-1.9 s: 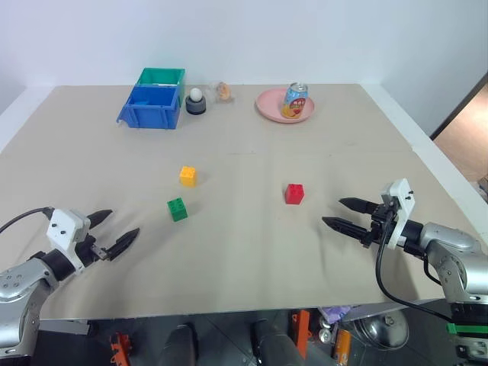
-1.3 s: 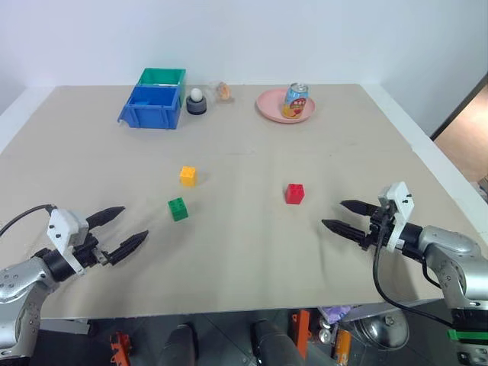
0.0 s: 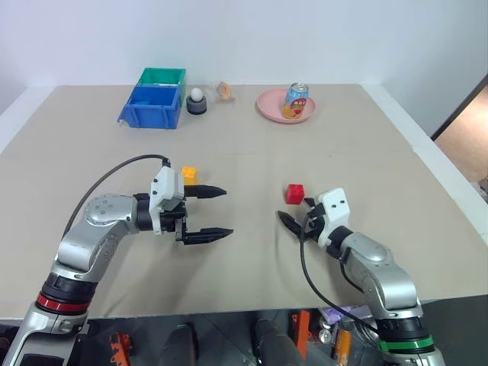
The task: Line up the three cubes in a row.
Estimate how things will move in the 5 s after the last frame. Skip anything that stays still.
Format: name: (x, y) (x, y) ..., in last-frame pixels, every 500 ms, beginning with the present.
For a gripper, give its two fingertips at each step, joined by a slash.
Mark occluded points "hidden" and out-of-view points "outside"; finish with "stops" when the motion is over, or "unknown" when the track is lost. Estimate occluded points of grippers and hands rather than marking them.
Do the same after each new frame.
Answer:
red cube: (294, 194) (294, 194) (294, 194) (293, 191) (289, 206) (270, 233) (269, 225) (268, 231) (268, 237) stops
left gripper: (226, 192)/(233, 230) (226, 190)/(234, 229) (226, 189)/(234, 227) (224, 185)/(233, 223) (203, 193)/(209, 230) (193, 205)/(198, 242) (180, 211)/(186, 249) (177, 215)/(180, 255) (176, 219)/(176, 261) stops
right gripper: (303, 198)/(277, 211) (304, 193)/(277, 204) (304, 188)/(278, 197) (301, 186)/(281, 193) (292, 198)/(279, 213) (268, 221)/(264, 245) (266, 214)/(264, 237) (264, 221)/(264, 243) (263, 226)/(265, 249) (259, 225)/(267, 256) (262, 224)/(271, 257)

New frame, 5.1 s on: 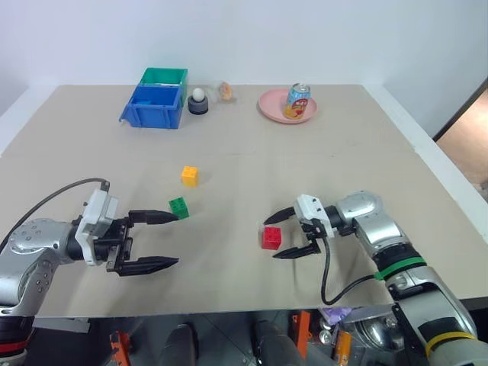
green cube: (178, 209) (178, 209) (173, 210) (175, 210) (176, 210) (177, 209) (180, 210) (193, 218) (212, 226) (223, 230) (223, 236)
left gripper: (179, 217)/(179, 259) (170, 216)/(173, 250) (165, 238)/(172, 268) (147, 238)/(165, 260) (149, 215)/(172, 233) (166, 205)/(185, 225) (180, 200)/(195, 220) (193, 210)/(205, 228) (213, 219)/(222, 237) (224, 222)/(233, 241) (224, 228)/(232, 247)
right gripper: (263, 223)/(272, 256) (310, 201)/(313, 232) (308, 138)/(299, 164) (265, 167)/(264, 199) (257, 186)/(258, 219) (258, 183)/(258, 216) (259, 180)/(259, 214) (260, 179)/(260, 213) (264, 182)/(265, 218) (275, 197)/(277, 236) (279, 201)/(280, 239)

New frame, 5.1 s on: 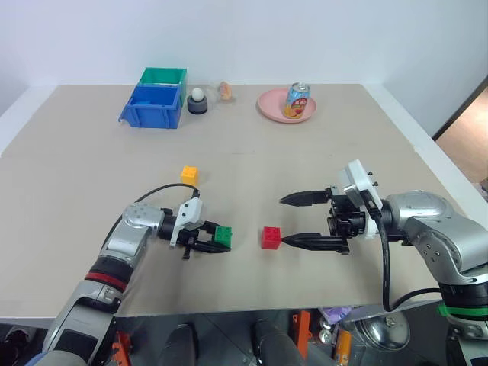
yellow cube: (188, 176) (188, 176) (188, 176) (188, 176) (188, 176) (190, 176) (193, 175) (194, 175) (197, 174) (193, 176) (177, 191)
left gripper: (223, 229)/(231, 249) (221, 228)/(229, 248) (223, 226)/(230, 249) (230, 214)/(230, 246) (218, 172)/(226, 201) (179, 167)/(199, 182) (172, 185)/(196, 196) (181, 173)/(207, 184) (187, 170)/(214, 181) (187, 172)/(205, 178) (174, 187)/(190, 197)
right gripper: (279, 201)/(281, 239) (297, 203)/(298, 239) (302, 203)/(302, 239) (300, 200)/(301, 236) (300, 200)/(301, 235) (296, 199)/(297, 234) (293, 189)/(290, 222) (297, 167)/(285, 197) (295, 171)/(283, 201) (295, 173)/(284, 203) (296, 183)/(287, 214)

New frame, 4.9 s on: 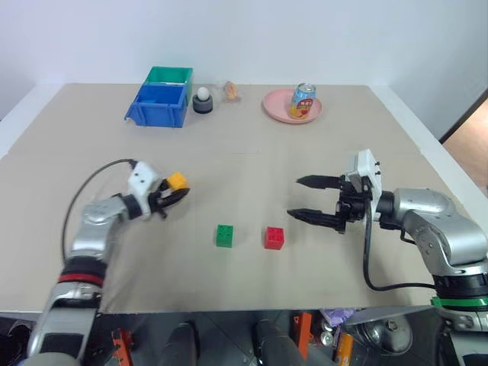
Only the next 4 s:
yellow cube: (177, 183) (179, 223) (181, 233) stops
left gripper: (173, 180)/(190, 188) (180, 216)/(191, 233) (181, 225)/(191, 244) (183, 221)/(193, 241) (187, 221)/(193, 245) (191, 221)/(192, 249) (194, 220)/(192, 252) (201, 209)/(200, 241) (210, 197)/(209, 233)
right gripper: (297, 181)/(287, 211) (294, 194)/(289, 226) (294, 194)/(288, 226) (294, 194)/(288, 226) (295, 193)/(290, 225) (297, 191)/(291, 224) (299, 188)/(293, 221) stops

